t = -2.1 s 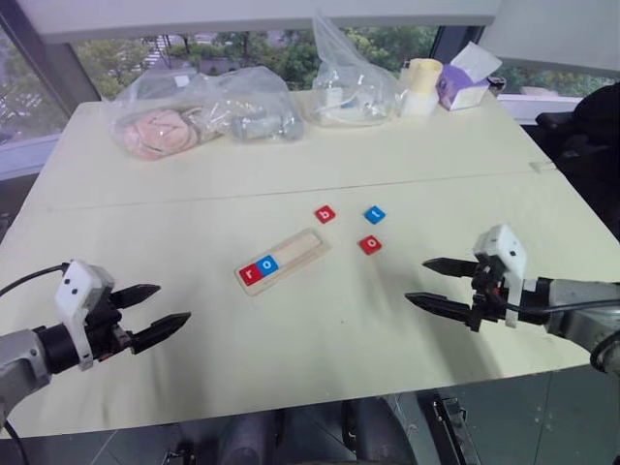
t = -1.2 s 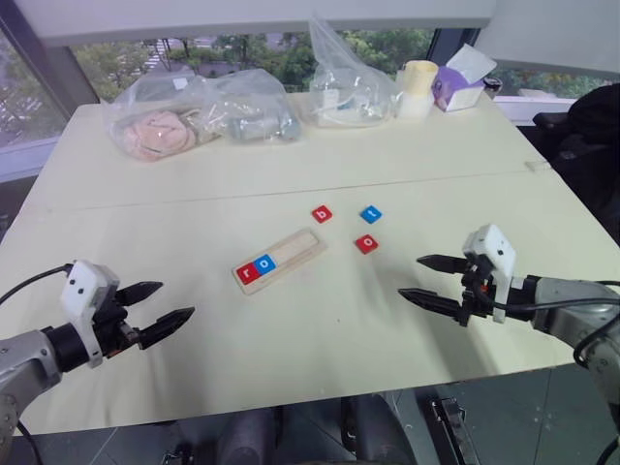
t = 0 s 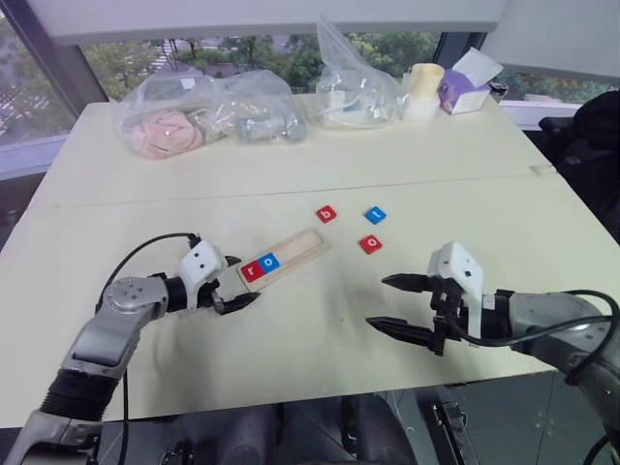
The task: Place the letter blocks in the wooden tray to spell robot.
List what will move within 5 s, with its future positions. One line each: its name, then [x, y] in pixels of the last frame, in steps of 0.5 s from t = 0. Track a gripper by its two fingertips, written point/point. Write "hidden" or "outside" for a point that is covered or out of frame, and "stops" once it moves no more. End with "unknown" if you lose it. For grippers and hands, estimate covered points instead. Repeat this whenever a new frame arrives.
wooden tray: [284, 260] [294, 266] [313, 275] [315, 283] [317, 290] [309, 294] stops
red letter r block: [252, 271] [262, 274] [280, 276] [281, 281] [282, 287] [275, 287] [275, 287] [272, 287] stops
blue letter o block: [269, 263] [281, 267] [302, 273] [303, 280] [304, 287] [295, 289] stops
red letter b block: [326, 214] [330, 215] [333, 215] [331, 215] [328, 215] [318, 214] stops
red letter o block: [371, 244] [374, 245] [377, 246] [374, 246] [372, 245] [362, 243] [362, 243] hidden hidden [358, 243] hidden
blue letter t block: [376, 215] [379, 216] [383, 217] [380, 217] [377, 216] [366, 214] hidden [363, 214] stops
left gripper: [241, 260]/[261, 294] [257, 262]/[271, 296] [279, 261]/[284, 298] [277, 265]/[281, 303] [275, 269]/[278, 308] [243, 255]/[254, 291] [211, 237]/[235, 269] [203, 245]/[230, 277] [208, 243]/[234, 276] [208, 245]/[235, 278] [213, 250]/[238, 283]
right gripper: [381, 280]/[365, 319] [387, 277]/[370, 313] [397, 272]/[379, 306] [396, 268]/[376, 300] [395, 263]/[373, 293] [381, 226]/[356, 250] [329, 199]/[309, 220] [311, 199]/[294, 220] [315, 201]/[303, 217] stops

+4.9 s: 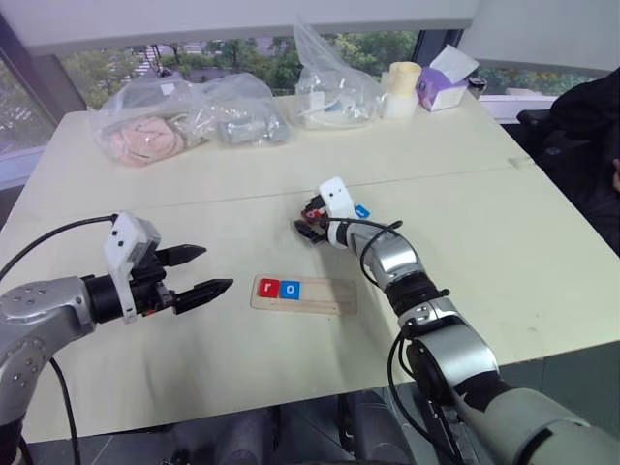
red letter b block: [311, 215] [344, 211] [387, 223] [409, 265] [416, 273] [415, 273] [417, 273] [366, 248] [316, 277] [314, 290] [313, 289]
left gripper: [207, 250]/[233, 281] [235, 253]/[258, 291] [265, 259]/[283, 306] [272, 269]/[286, 316] [269, 274]/[278, 326] [252, 283]/[262, 335] [232, 288]/[245, 337] [222, 290]/[236, 339] [229, 289]/[244, 335] [231, 293]/[247, 337] [232, 288]/[249, 333]
right gripper: [312, 201]/[294, 222] [349, 201]/[333, 216] [394, 214]/[379, 226] [414, 252]/[395, 266] [446, 232]/[412, 256] [435, 247]/[417, 279] [407, 258]/[408, 293] [368, 238]/[361, 259] [319, 266]/[312, 287] [317, 278]/[309, 299] [313, 270]/[301, 308]

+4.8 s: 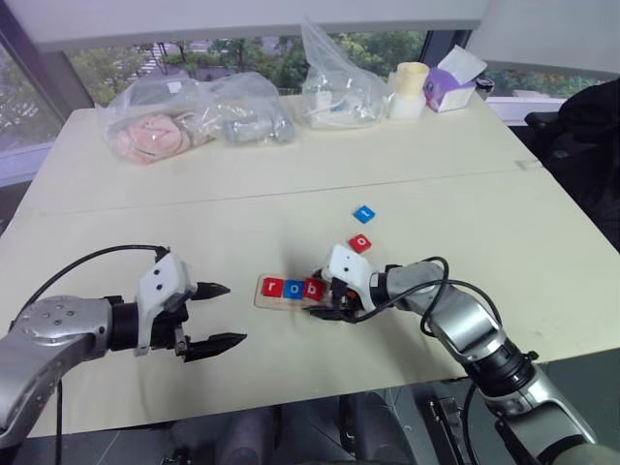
red letter o block: [359, 243] [359, 243] [359, 243] [359, 243] [359, 243] [359, 243] [359, 243] [359, 243] [358, 243] [384, 235] [395, 249]
left gripper: [232, 290]/[248, 335] [233, 286]/[251, 330] [232, 287]/[249, 331] [235, 289]/[252, 333] [235, 288]/[253, 331] [238, 286]/[256, 329] [237, 285]/[255, 328] [245, 233]/[269, 271] [259, 232]/[284, 268] [254, 252]/[274, 292] [260, 261]/[275, 305]
right gripper: [314, 272]/[302, 309] [312, 267]/[300, 307] [310, 275]/[302, 295] [308, 273]/[299, 301] [313, 257]/[300, 295] [309, 254]/[300, 296] [316, 255]/[305, 294] [369, 215]/[340, 238] [366, 227]/[340, 244] [387, 222]/[370, 236] [410, 224]/[385, 240]

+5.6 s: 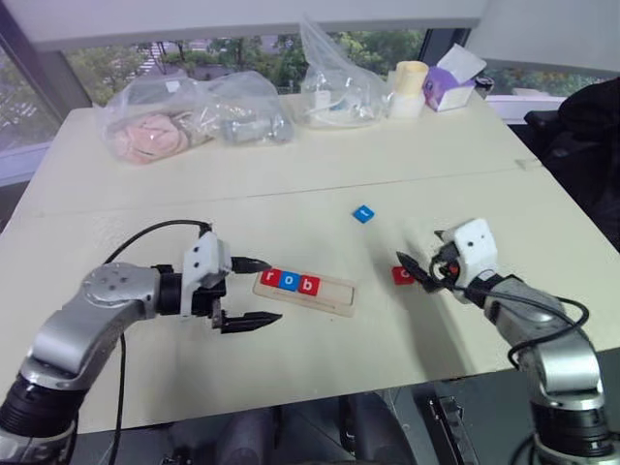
red letter b block: [309, 285] [309, 285] [309, 285] [309, 285] [309, 285] [302, 284] [298, 283] [299, 283] [300, 278] stops
red letter o block: [402, 274] [402, 274] [399, 273] [350, 274] [334, 290] [321, 287] [318, 286] [319, 286] [320, 279] stops
left gripper: [272, 266]/[283, 316] [269, 289]/[274, 346] [258, 296]/[266, 354] [246, 291]/[255, 344] [251, 284]/[261, 336] [251, 285]/[263, 336] [251, 282]/[264, 332] [254, 279]/[269, 330] [256, 278]/[272, 328] [243, 234]/[261, 278] [244, 227]/[266, 265]
right gripper: [434, 232]/[396, 252] [414, 257]/[404, 294] [398, 263]/[394, 287] [349, 264]/[343, 285] [335, 279]/[327, 300] [322, 277]/[314, 298] [316, 273]/[309, 297] [324, 259]/[313, 296] [324, 247]/[313, 288] [365, 216]/[342, 238] [372, 205]/[352, 220]

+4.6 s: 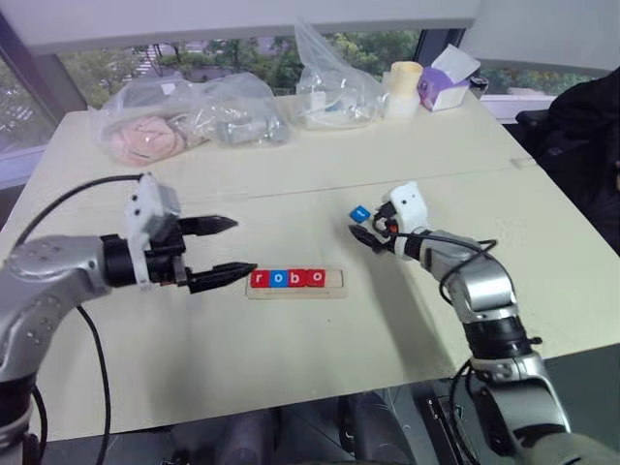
blue letter t block: [360, 214] [361, 212] [388, 222] [389, 253] [391, 258] [391, 258] [389, 257] [352, 268] [345, 276] [336, 273] [330, 277]
left gripper: [239, 223]/[259, 265] [246, 228]/[268, 265] [255, 238]/[274, 277] [267, 244]/[283, 285] [268, 252]/[284, 294] [247, 285]/[263, 333] [238, 293]/[255, 339] [232, 286]/[247, 331] [237, 289]/[252, 335] [239, 289]/[255, 334] [241, 291]/[258, 336]
right gripper: [376, 209]/[349, 226] [371, 204]/[353, 218] [393, 211]/[377, 224] [401, 235]/[379, 249] [418, 211]/[381, 227] [397, 234]/[387, 268] [389, 248]/[385, 266] [351, 259]/[349, 279] [344, 265]/[341, 286] [336, 263]/[332, 283] [329, 263]/[326, 286]

